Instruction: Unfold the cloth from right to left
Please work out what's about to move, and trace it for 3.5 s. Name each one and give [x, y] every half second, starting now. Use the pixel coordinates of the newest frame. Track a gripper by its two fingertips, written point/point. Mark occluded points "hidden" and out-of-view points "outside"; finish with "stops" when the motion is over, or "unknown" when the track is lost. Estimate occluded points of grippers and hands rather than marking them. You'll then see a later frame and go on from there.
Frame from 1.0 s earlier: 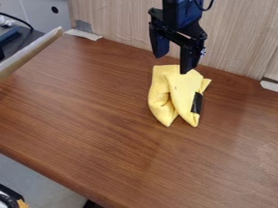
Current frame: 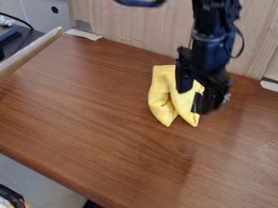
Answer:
yellow cloth: [176, 92] [176, 92] [176, 92] [176, 93] [174, 94] [168, 90] [155, 88] [141, 89]
black robot gripper: [183, 92]/[206, 113] [193, 103]/[212, 123] [190, 107]/[204, 122] [188, 112]/[194, 117] [187, 116]/[192, 119] [176, 90]/[181, 93] [119, 69]/[125, 71] [78, 79]/[83, 81]

